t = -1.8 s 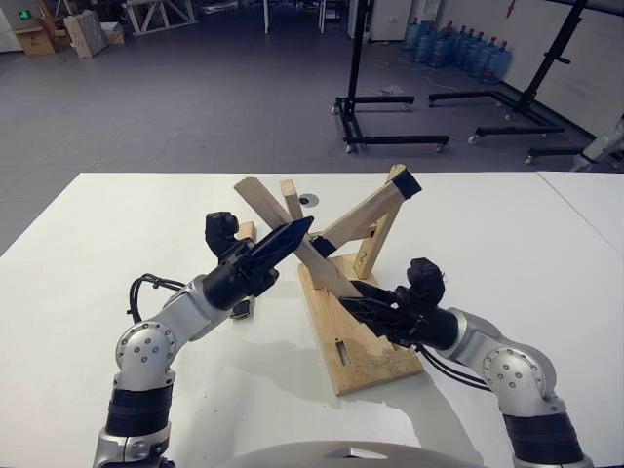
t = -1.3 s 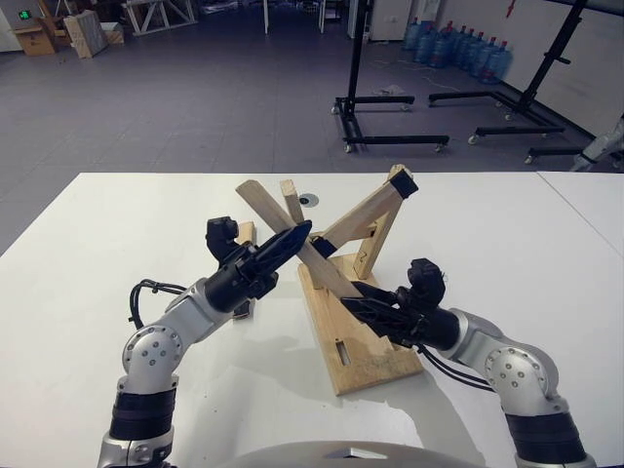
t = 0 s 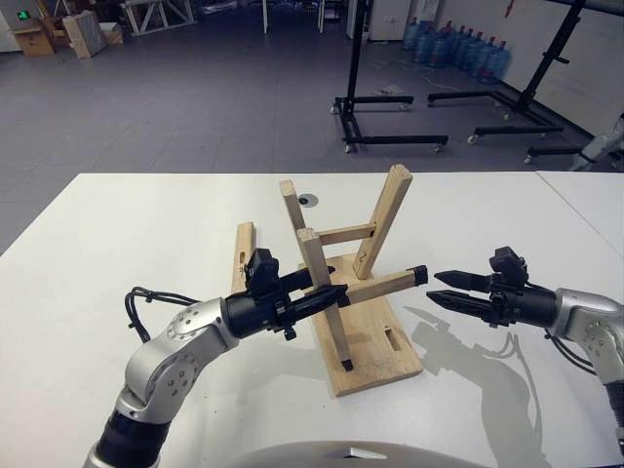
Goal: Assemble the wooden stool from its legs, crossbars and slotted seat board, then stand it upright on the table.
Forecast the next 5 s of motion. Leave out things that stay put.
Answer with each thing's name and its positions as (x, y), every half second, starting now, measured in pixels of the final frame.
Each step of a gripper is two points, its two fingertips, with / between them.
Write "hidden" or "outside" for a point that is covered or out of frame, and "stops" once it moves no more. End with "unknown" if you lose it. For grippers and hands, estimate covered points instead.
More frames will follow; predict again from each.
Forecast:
wooden seat board with two legs: (355, 288) (359, 284) (367, 283) (356, 275) (346, 267) (339, 261) (345, 265) stops
wooden leg with crossbar: (346, 291) (352, 303) (362, 316) (343, 303) (323, 289) (309, 280) (312, 286) stops
slotted wooden leg: (244, 270) (244, 270) (244, 270) (242, 271) (240, 271) (239, 271) (237, 264) (232, 265) (234, 260) (236, 254) (239, 248)
left gripper: (348, 288)/(335, 268) (358, 316)/(346, 288) (366, 333)/(357, 300) (344, 319)/(338, 289) (322, 305)/(320, 277) (298, 297)/(296, 271) (263, 314)/(247, 287) (233, 286)/(214, 288) (227, 271)/(208, 280) (238, 269)/(214, 265) (237, 273)/(215, 263)
right gripper: (425, 293)/(433, 275) (418, 292)/(425, 274) (399, 294)/(409, 277) (373, 294)/(385, 271) (347, 294)/(360, 266) (329, 296)/(344, 262) (340, 303)/(355, 267) (363, 306)/(383, 277) (369, 306)/(386, 273) (370, 306)/(386, 273) (364, 305)/(382, 275)

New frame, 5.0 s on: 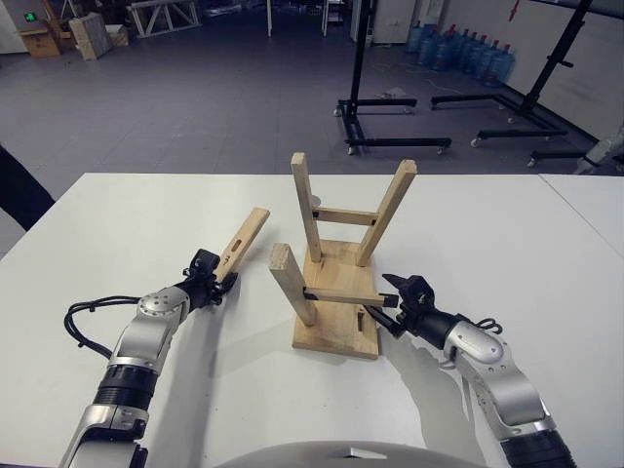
slotted wooden leg: (239, 248) (214, 197) (287, 112) (321, 126) (337, 140) (352, 148) (411, 188) (415, 248) (422, 273) (426, 275) (417, 279)
left gripper: (237, 273)/(215, 263) (221, 223)/(196, 223) (283, 187)/(259, 174) (300, 211)/(295, 192) (309, 223)/(297, 199) (303, 217)/(290, 196) (267, 199)/(254, 188) (236, 176)/(221, 174) (220, 166)/(205, 167) (220, 171)/(205, 173) (222, 175)/(206, 177)
right gripper: (364, 305)/(382, 275) (379, 251)/(404, 233) (377, 146)/(378, 134) (338, 136)/(333, 121) (323, 136)/(321, 121) (337, 144)/(338, 128) (397, 192)/(401, 169) (402, 253)/(405, 231) (412, 280)/(411, 257) (417, 285)/(412, 259) (408, 291)/(403, 264)

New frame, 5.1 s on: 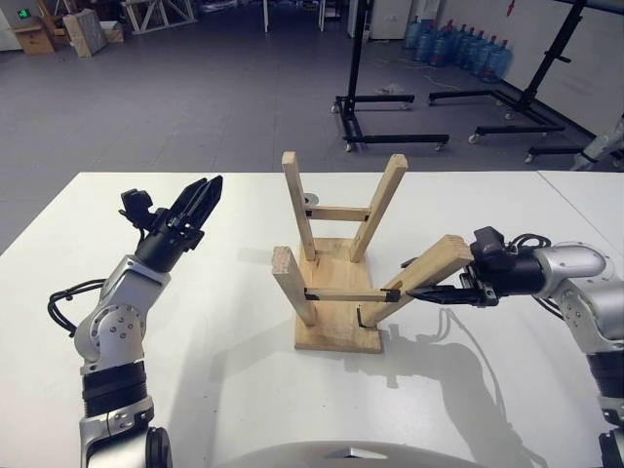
wooden seat board with two legs: (339, 260) (334, 259) (328, 256) (325, 254) (320, 251) (320, 252) (322, 250) stops
wooden leg with crossbar: (314, 288) (304, 285) (299, 280) (296, 275) (291, 272) (288, 273) (296, 272) (328, 272) (356, 272) (362, 272) (358, 267)
slotted wooden leg: (415, 280) (408, 287) (399, 284) (394, 280) (387, 277) (386, 281) (391, 274) (409, 255) (424, 242) (426, 240) (417, 234)
left gripper: (222, 175)/(207, 177) (221, 175)/(207, 176) (234, 179)/(217, 180) (242, 180)/(226, 181) (245, 183)/(229, 182) (235, 225)/(216, 220) (264, 303)/(245, 283) (308, 323)/(290, 298) (328, 313)/(307, 291) (327, 306)/(306, 286) (324, 298)/(302, 278)
right gripper: (406, 292)/(401, 265) (395, 302)/(392, 272) (388, 299)/(384, 270) (381, 296)/(378, 264) (368, 315)/(371, 275) (357, 352)/(367, 313) (356, 343)/(371, 312) (383, 347)/(392, 312) (399, 321)/(409, 281) (378, 222)/(410, 181) (371, 218)/(395, 184)

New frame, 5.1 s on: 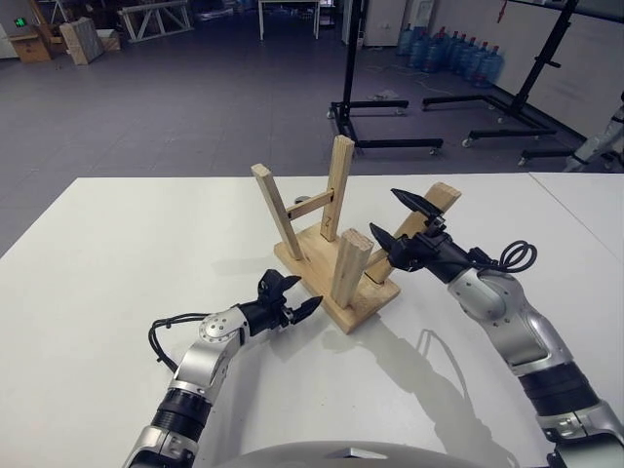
wooden seat board with two legs: (323, 246) (326, 244) (327, 243) (327, 244) (324, 241) (320, 239) (317, 238) (322, 234) (329, 228) (329, 227) (324, 233)
wooden leg with crossbar: (357, 266) (362, 266) (367, 266) (366, 267) (351, 263) (343, 261) (340, 259) (331, 255) (321, 250) (308, 245) (294, 241)
slotted wooden leg: (414, 232) (418, 232) (422, 232) (422, 231) (412, 233) (406, 233) (402, 231) (400, 234) (399, 238) (389, 245) (369, 259)
left gripper: (323, 296)/(301, 277) (336, 280)/(312, 253) (351, 273)/(326, 238) (371, 275)/(348, 233) (381, 250)/(354, 215) (379, 244)/(353, 210) (377, 243)/(352, 207) (365, 238)/(340, 204) (351, 233)/(326, 202) (336, 224)/(310, 197) (318, 211)/(291, 186)
right gripper: (370, 222)/(391, 189) (413, 178)/(445, 162) (437, 165)/(470, 160) (419, 186)/(453, 183) (396, 192)/(426, 184) (379, 204)/(413, 188) (367, 221)/(400, 201) (366, 229)/(396, 208) (368, 235)/(396, 213) (361, 247)/(386, 221) (339, 267)/(357, 233)

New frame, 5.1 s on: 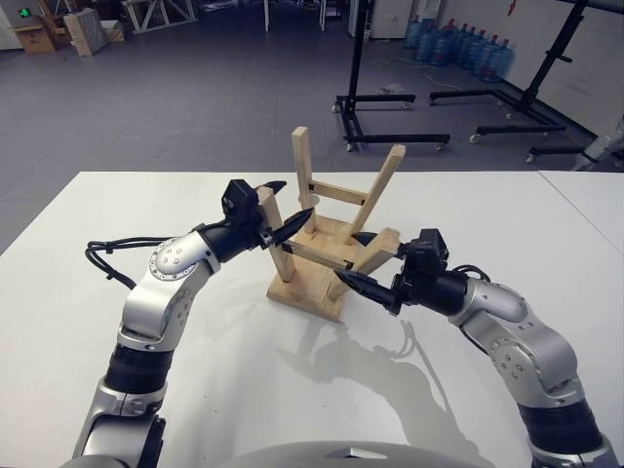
wooden seat board with two legs: (325, 235) (348, 254) (346, 254) (343, 255) (339, 254) (333, 269) (333, 269) (333, 269) (337, 273) (339, 300) (336, 321)
wooden leg with crossbar: (292, 241) (270, 229) (270, 230) (268, 235) (264, 235) (253, 225) (254, 225) (254, 225) (257, 230) (255, 261) (252, 300)
slotted wooden leg: (366, 263) (308, 279) (307, 281) (313, 286) (310, 286) (236, 283) (236, 282) (237, 282) (243, 289) (238, 282) (236, 281)
left gripper: (314, 208)/(287, 182) (286, 209)/(259, 186) (294, 194)/(268, 173) (289, 178)/(259, 153) (258, 136)/(227, 112) (183, 225)/(157, 202) (228, 272)/(205, 249) (273, 319)/(253, 295) (277, 320)/(264, 301) (271, 331)/(261, 316) (260, 346)/(252, 331)
right gripper: (333, 270)/(350, 235) (332, 334)/(328, 276) (380, 312)/(387, 282) (383, 282)/(398, 258) (365, 276)/(380, 251) (347, 329)/(363, 295) (353, 324)/(366, 292) (359, 319)/(369, 290) (359, 314)/(371, 293) (366, 317)/(377, 300) (369, 311)/(376, 298)

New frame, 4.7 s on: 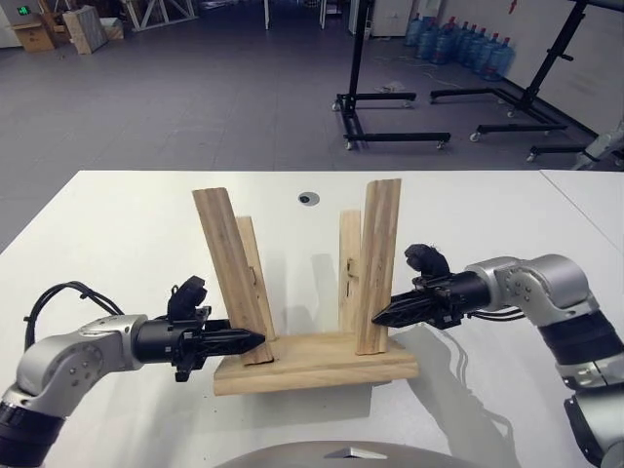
wooden seat board with two legs: (340, 317) (332, 324) (330, 316) (328, 308) (334, 307) (333, 307) (333, 306) (338, 310) (343, 314) (349, 319) (341, 295)
wooden leg with crossbar: (253, 280) (252, 314) (253, 306) (253, 304) (260, 302) (259, 302) (259, 301) (260, 293) (261, 283) (262, 273) (265, 251)
slotted wooden leg: (232, 275) (238, 285) (242, 271) (242, 264) (249, 264) (248, 264) (248, 263) (252, 285) (256, 313) (261, 341) (260, 307)
left gripper: (266, 338)/(256, 325) (255, 351)/(249, 335) (226, 337)/(219, 317) (225, 359)/(215, 309) (226, 385)/(216, 332) (248, 386)/(242, 331) (256, 371)/(248, 330) (253, 359)/(244, 332) (247, 347)/(238, 335) (242, 335)/(231, 337) (244, 295)/(235, 299)
right gripper: (371, 321)/(379, 303) (368, 304)/(373, 294) (356, 290)/(366, 280) (449, 298)/(451, 282) (406, 325)/(405, 297) (405, 340)/(404, 309) (385, 342)/(399, 306) (406, 337)/(420, 307) (436, 330)/(447, 310) (467, 324)/(474, 313) (451, 303)/(458, 303)

